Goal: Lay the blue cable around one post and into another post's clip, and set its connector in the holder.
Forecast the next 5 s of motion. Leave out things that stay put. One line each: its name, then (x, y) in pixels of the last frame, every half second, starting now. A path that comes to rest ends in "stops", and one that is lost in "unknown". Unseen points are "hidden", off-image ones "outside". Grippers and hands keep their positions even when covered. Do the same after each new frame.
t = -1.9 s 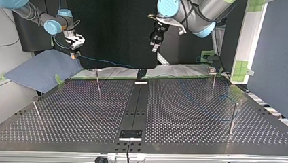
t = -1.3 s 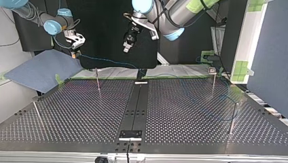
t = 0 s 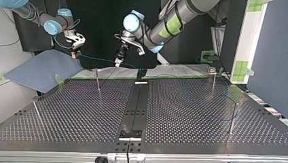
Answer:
robot's left gripper: (117, 64) (119, 62) (125, 56) (128, 52) (131, 51) (131, 54) (128, 59) (127, 60) (127, 63) (129, 66) (131, 67)

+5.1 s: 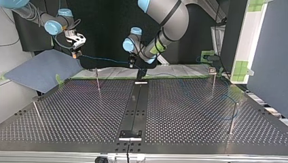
blue cable: (181, 80) (180, 80) (179, 80) (178, 79) (178, 79) (177, 79) (177, 78) (177, 78) (176, 78) stops
robot's left gripper: (131, 67) (131, 67) (130, 66) (128, 66) (129, 65) (129, 66) (129, 65) (128, 65) (125, 64) stops
robot's right gripper: (77, 55) (77, 55) (75, 55) (73, 55) (73, 55) (73, 55) (73, 55) (72, 55) (70, 55) stops

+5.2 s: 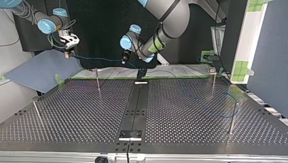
robot's left gripper: (123, 63) (120, 64) (117, 65) (116, 67) (116, 68) (116, 68) (116, 68) (116, 69) (116, 70) (118, 71) (118, 72)
robot's right gripper: (70, 55) (67, 54) (63, 55) (62, 59) (63, 64) (61, 65) (62, 66) (66, 66) (64, 67) stops

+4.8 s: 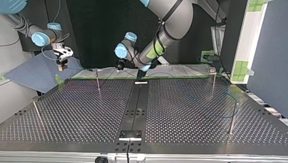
blue cable: (173, 76) (172, 77) (172, 78) (172, 79) (171, 80) (171, 82) (171, 82) (171, 81) stops
robot's left gripper: (118, 71) (120, 74) (121, 75) (122, 78) (124, 80) (126, 83) (126, 83) (126, 76) (120, 72) (113, 67) (109, 63)
robot's right gripper: (63, 68) (62, 69) (61, 72) (63, 74) (60, 78) (59, 82) (59, 82) (61, 82) (63, 81) stops

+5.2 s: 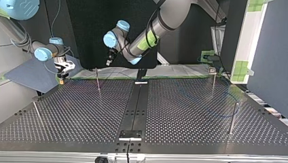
robot's left gripper: (109, 62) (110, 63) (116, 64) (118, 67) (122, 66) (125, 66) (127, 64) (139, 61) (147, 51) (152, 44) (158, 34)
robot's right gripper: (64, 81) (65, 81) (65, 81) (66, 81) (67, 81) (68, 81) (69, 81) stops

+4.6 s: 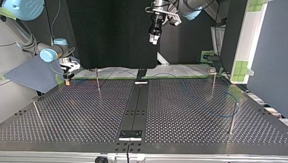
blue cable: (174, 77) (174, 77) (174, 77) (174, 76) (171, 78) (166, 81) (161, 82) (144, 61) (141, 54) (135, 51) (131, 52)
robot's left gripper: (153, 42) (160, 32) (159, 32) (159, 32) (159, 32) stops
robot's right gripper: (70, 82) (70, 82) (70, 82) (73, 84) (75, 94) (73, 94) (63, 93) (46, 95) (36, 90) (29, 90) (28, 93)

